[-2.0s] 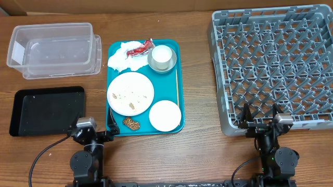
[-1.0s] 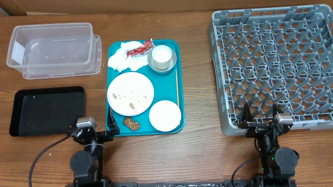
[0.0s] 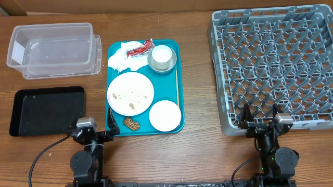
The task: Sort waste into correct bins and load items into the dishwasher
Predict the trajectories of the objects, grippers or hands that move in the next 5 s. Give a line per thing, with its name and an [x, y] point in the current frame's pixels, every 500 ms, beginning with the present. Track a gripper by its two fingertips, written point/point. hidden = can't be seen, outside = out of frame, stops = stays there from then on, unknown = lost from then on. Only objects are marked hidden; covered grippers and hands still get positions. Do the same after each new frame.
robot's left gripper: [81, 113]/[109, 108] [105, 110]/[126, 111] [129, 113]/[139, 122] [121, 108]/[138, 108] [127, 93]/[150, 89] [135, 83]/[161, 81] [138, 90]/[162, 89] [145, 89]/[156, 89] [148, 89]/[158, 89] [148, 91]/[157, 91] [149, 93]/[155, 93]

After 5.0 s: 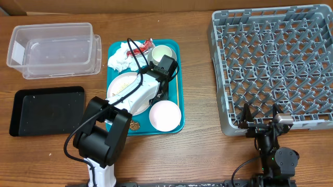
large white plate: [131, 94] [130, 94] [128, 92] [125, 88] [112, 81] [83, 81] [66, 91] [63, 96] [64, 96] [61, 94] [59, 93]
rice and food scraps: [129, 97] [129, 97] [127, 94] [124, 90] [112, 84] [82, 84] [67, 95] [62, 102] [60, 106] [57, 110] [55, 113]
robot's left gripper: [149, 93]/[155, 93] [150, 95]/[154, 95] [150, 96]/[150, 96] [147, 88]/[147, 88] [138, 83]/[138, 83] [110, 79]/[110, 79] [86, 80]/[86, 80] [79, 79]/[79, 79] [66, 81]/[66, 81] [58, 80]/[58, 79] [57, 78]/[57, 78]

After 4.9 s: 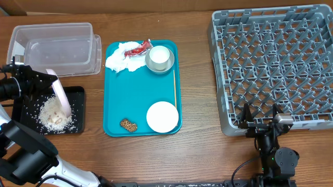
large white plate: [59, 93] [57, 93] [53, 93] [56, 91] [64, 88] [73, 85] [86, 86] [103, 89] [120, 91] [128, 93] [129, 94]
robot's left gripper: [57, 78]/[57, 78] [53, 76]/[53, 76] [45, 77]/[45, 77] [43, 75]/[43, 75] [46, 77]/[46, 77] [63, 73]/[63, 73] [81, 73]/[81, 73] [127, 78]/[128, 78] [152, 89]/[152, 89] [150, 90]/[150, 90] [149, 92]/[155, 92]

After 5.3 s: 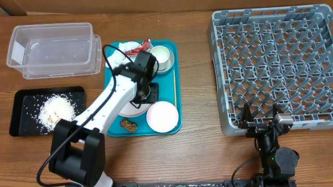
brown food piece: [129, 125] [129, 125] [129, 125] [129, 125] [128, 125] [127, 126] [126, 126] [126, 127] [118, 112] hidden [53, 107]
robot's left gripper: [147, 99]/[153, 99] [126, 100]/[133, 99] [90, 118]/[117, 104] [114, 131]/[128, 121] [124, 132]/[133, 125] [123, 128]/[132, 122] [121, 127]/[129, 122] [121, 128]/[127, 124] [114, 111]/[119, 108] [69, 101]/[74, 95] [45, 111]/[49, 104]

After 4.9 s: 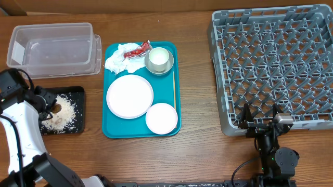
brown food piece: [53, 106] [51, 110] [52, 115] [52, 115] hidden [52, 115] stops
robot's left gripper: [46, 110]/[50, 103] [43, 114]/[48, 107] [43, 118]/[51, 106] [43, 75]/[51, 62] [124, 86]/[137, 83] [145, 107]/[159, 108] [149, 88]/[163, 88] [123, 46]/[139, 43] [117, 41]/[139, 41] [121, 49]/[138, 53] [127, 54]/[132, 56]

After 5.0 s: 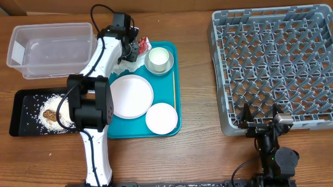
red wrapper: [137, 49] [114, 49] [90, 50] [67, 50] [71, 61] stops
crumpled white napkin: [118, 61] [118, 61] [118, 61] [119, 61] [119, 61] [119, 61] [119, 61] [119, 62] [118, 40] [94, 37] [54, 55]
robot's left gripper: [127, 54]/[132, 56] [132, 47]/[133, 47] [92, 20]/[92, 20] [44, 35]/[65, 29] [93, 37]/[108, 33] [119, 54]/[132, 53] [115, 63]/[125, 62] [121, 64]/[123, 64] [120, 48]/[120, 48] [76, 14]/[76, 14] [38, 43]/[55, 37]

